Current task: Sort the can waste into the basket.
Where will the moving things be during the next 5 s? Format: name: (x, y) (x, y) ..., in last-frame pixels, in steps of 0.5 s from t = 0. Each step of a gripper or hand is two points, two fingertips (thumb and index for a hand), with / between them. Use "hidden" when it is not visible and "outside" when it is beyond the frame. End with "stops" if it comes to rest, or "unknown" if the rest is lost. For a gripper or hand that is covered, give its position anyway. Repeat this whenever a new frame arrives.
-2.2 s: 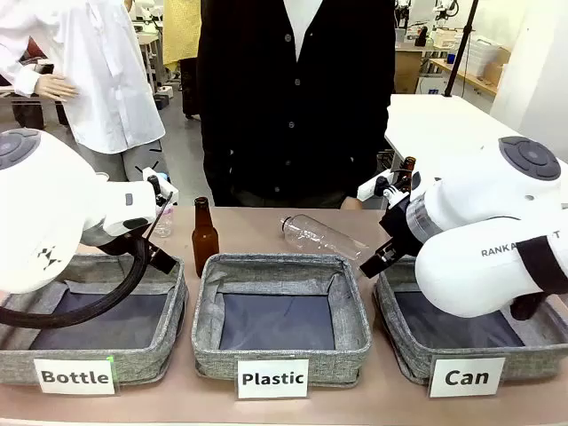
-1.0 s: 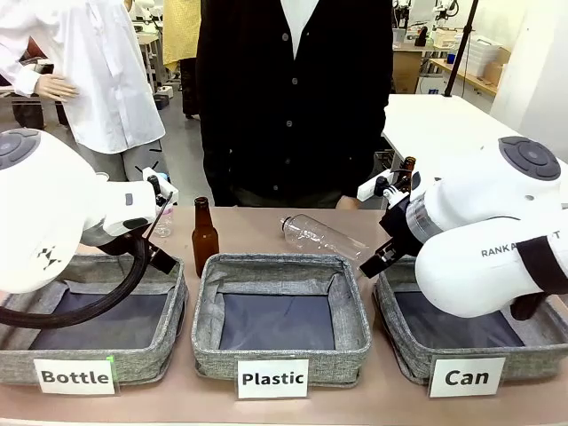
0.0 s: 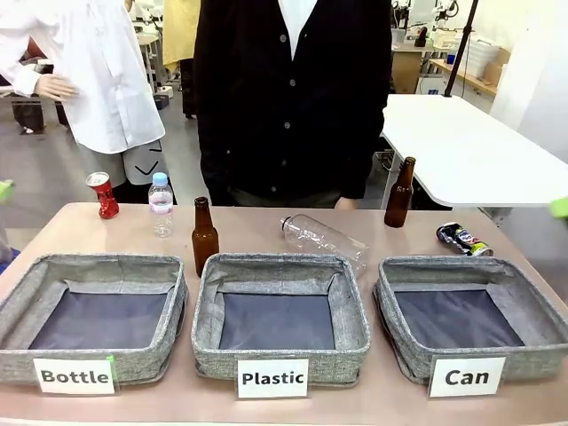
brown glass bottle: (205, 240) (205, 240) (205, 240) (205, 240) (193, 241) (178, 243) (163, 245) (150, 264) (137, 286) (125, 309) (128, 314)
hand on the left: (231, 218)/(224, 227) (235, 210)/(228, 219) (234, 217)/(216, 228) (230, 234)/(192, 249) (218, 233)/(177, 250) (204, 228)/(163, 247) (190, 224)/(150, 243) (200, 215)/(167, 233) (217, 205)/(192, 220) (233, 195)/(217, 208) (251, 199)/(249, 206)
hand on the right: (336, 209)/(343, 219) (336, 209)/(343, 219) (336, 209)/(342, 219) (336, 209)/(342, 218) (335, 209)/(341, 218) (334, 209)/(340, 218) (333, 209)/(339, 217) (338, 209)/(344, 218) (343, 209)/(349, 218) (349, 209)/(355, 218) (354, 209)/(359, 218)
robot's left gripper: (1, 196)/outside outside outside outside stops
robot's right gripper: (565, 225)/(550, 209) outside outside outside outside (547, 205)/(503, 197) (521, 204)/(475, 200) (510, 210)/(468, 210) (508, 210)/(468, 211) (505, 212)/(470, 217) (493, 229)/(463, 236)

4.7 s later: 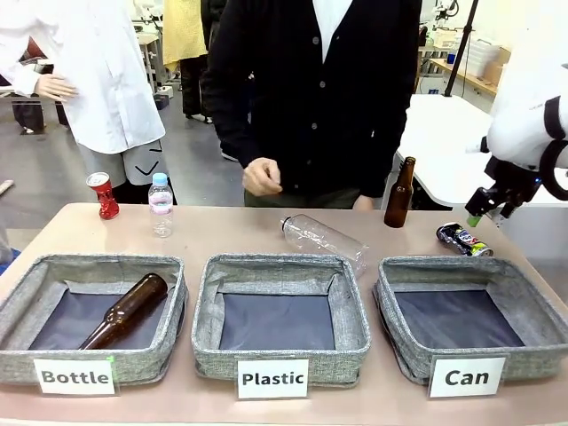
large clear plastic bottle: (325, 243) (325, 243) (325, 243) (325, 243) (325, 243) (325, 243) (325, 243) (318, 226) (313, 223) (309, 224) (293, 277)
black Pepsi can: (464, 241) (464, 241) (464, 241) (464, 241) (463, 241) (469, 237) (497, 210) (503, 225) (496, 245) (487, 264) (466, 297)
hand on the left: (277, 185)/(280, 190) (234, 209)/(228, 217) (225, 212)/(218, 222) (219, 211)/(213, 221) (224, 211)/(217, 222) (241, 211)/(234, 221) (242, 211)/(235, 221) (243, 211)/(236, 221) (242, 210)/(235, 220) stops
hand on the right: (354, 209)/(359, 218) (353, 209)/(359, 218) (328, 207)/(335, 216) (328, 207)/(335, 216) (325, 208)/(334, 214) (310, 194)/(313, 207) (308, 224)/(303, 239) (305, 211)/(310, 241) (316, 210)/(302, 232) (331, 216)/(289, 222) (323, 238)/(282, 247)
robot's right gripper: (504, 217)/(471, 223) (485, 236)/(457, 242) (474, 242)/(447, 248) (468, 244)/(447, 249) (459, 249)/(453, 250) (457, 248)/(453, 249) (474, 219)/(474, 219) (484, 233)/(484, 233) (464, 284)/(464, 284) (459, 263)/(484, 297) (462, 259)/(489, 296)

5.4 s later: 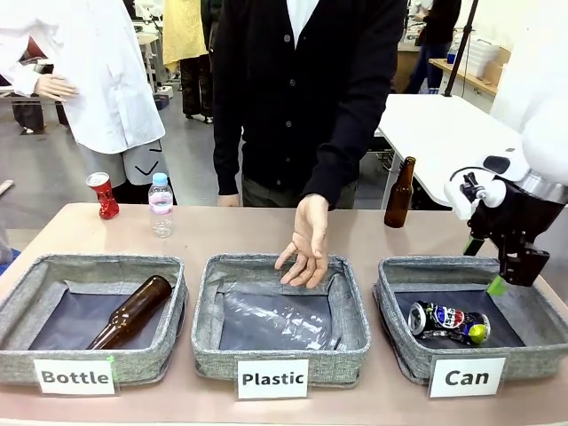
brown glass bottle: (399, 194) (399, 194) (399, 194) (399, 194) (399, 194) (399, 194) (399, 194) (397, 194) (356, 183) (327, 171) (311, 163)
hand on the left: (237, 208)/(231, 217) (237, 208)/(231, 217) (233, 209)/(227, 219) (230, 214)/(223, 223) (228, 214)/(221, 223) (227, 215)/(220, 224) (238, 216)/(231, 225) (246, 215)/(239, 224) (247, 214)/(240, 223) (277, 186)/(273, 194) (308, 154)/(299, 177)
hand on the right: (317, 256)/(277, 267) (320, 233)/(272, 245) (291, 166)/(283, 178) (343, 209)/(348, 217) (341, 208)/(347, 217) (340, 208)/(346, 217) (361, 195)/(388, 206) (383, 192)/(417, 193) (351, 172)/(369, 193) (323, 157)/(336, 184) (321, 148)/(301, 185)
robot's left gripper: outside outside outside outside outside outside outside outside outside (28, 206)/(36, 183) (50, 206)/(56, 186)
robot's right gripper: (469, 256)/(491, 291) (538, 247)/(553, 254) (559, 239)/outside (555, 231)/outside (556, 234)/outside stops

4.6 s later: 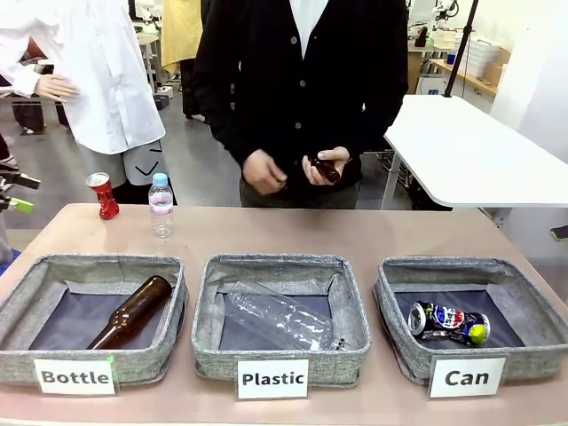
brown glass bottle: (323, 169) (308, 162) (163, 204) (73, 299) (104, 308) stops
hand on the left: (285, 178)/(281, 187) (313, 148)/(304, 175) (188, 186)/(147, 199) (110, 280)/(59, 287) (122, 294)/(80, 307) (207, 211)/(187, 221) (244, 191)/(238, 199) (219, 213)/(212, 222) (222, 213)/(215, 222) (226, 209)/(220, 219) (231, 172)/(225, 177)
hand on the right: (319, 155)/(332, 182) (321, 146)/(294, 185) (347, 208)/(354, 215) (352, 208)/(359, 212) (350, 207)/(357, 210) (341, 208)/(348, 215) (332, 208)/(338, 217) (327, 208)/(334, 216) (328, 208)/(334, 216) (330, 208)/(336, 217) (336, 209)/(343, 217)
robot's left gripper: (32, 207)/(40, 185) (51, 205)/(56, 185) (60, 212)/(65, 191) (18, 212)/(28, 190) outside outside outside/(6, 180) (47, 207)/(57, 186) (70, 201)/(74, 184) (86, 207)/(88, 192) (97, 212)/(98, 196)

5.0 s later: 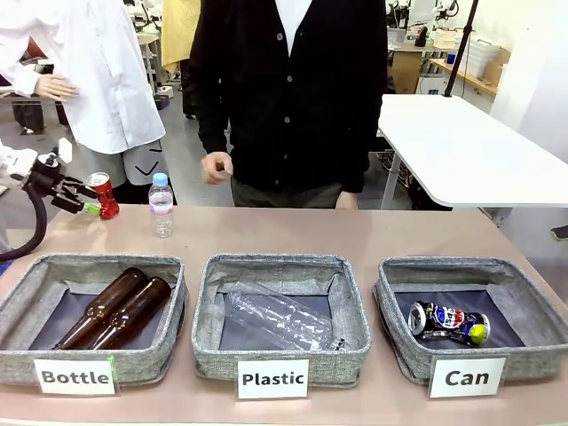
small water bottle with blue cap: (162, 205) (162, 205) (156, 198) (206, 183) (270, 199) (314, 259) (306, 284) (302, 288) stops
crushed red can: (103, 195) (106, 195) (104, 196) (105, 195) (106, 195) (106, 195) (107, 195) (77, 174) (2, 158) hidden (6, 173)
hand on the left: (231, 172)/(225, 177) (185, 205)/(133, 197) (171, 205)/(141, 199) (219, 175)/(199, 196) (283, 183)/(257, 208) (307, 219)/(277, 247) (297, 218)/(268, 241) (273, 199)/(253, 218) (237, 207)/(231, 215) (212, 213)/(206, 223) (215, 214)/(208, 223)
robot's left gripper: (97, 212)/(98, 196) (104, 213)/(104, 197) (105, 213)/(106, 198) (109, 209)/(110, 195) (115, 206)/(115, 193) (122, 197)/(122, 194) (122, 196)/(122, 195) (94, 168)/(95, 163) outside/(4, 173) outside/(0, 187) outside/(2, 184)

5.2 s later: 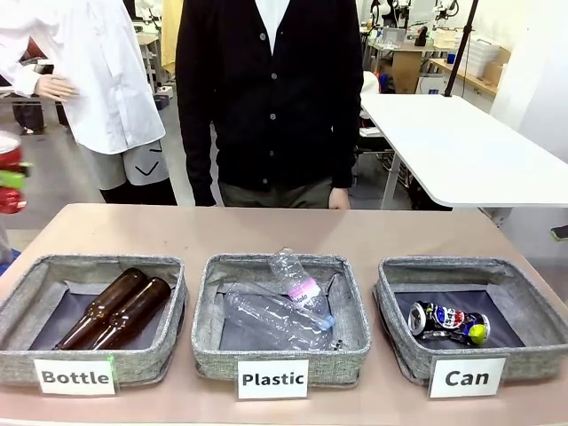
crushed red can: (6, 173) (193, 154) (381, 168) (463, 230) (471, 253) (465, 270) (468, 290) (477, 302) stops
hand on the left: (216, 214)/(209, 224) (225, 214)/(218, 223) (233, 216)/(225, 225) outside outside outside outside outside outside outside (233, 217)/(225, 226)
hand on the right: (330, 207)/(336, 215) (333, 207)/(339, 215) (344, 209)/(350, 217) outside outside outside outside outside outside outside (342, 212)/(348, 222)
robot's left gripper: (19, 182)/(26, 173) (231, 161)/(233, 153) (407, 167)/(406, 159) (492, 258)/(490, 248) (486, 256)/(482, 240) (489, 272)/(484, 244) (487, 261)/(481, 231) (460, 181)/(449, 162) (278, 137)/(270, 136) (124, 132)/(128, 159) (86, 132)/(102, 164)
robot's right gripper: (556, 235)/outside outside outside outside outside outside outside outside (563, 192)/outside (453, 219)/(470, 182) (437, 212)/(453, 173)

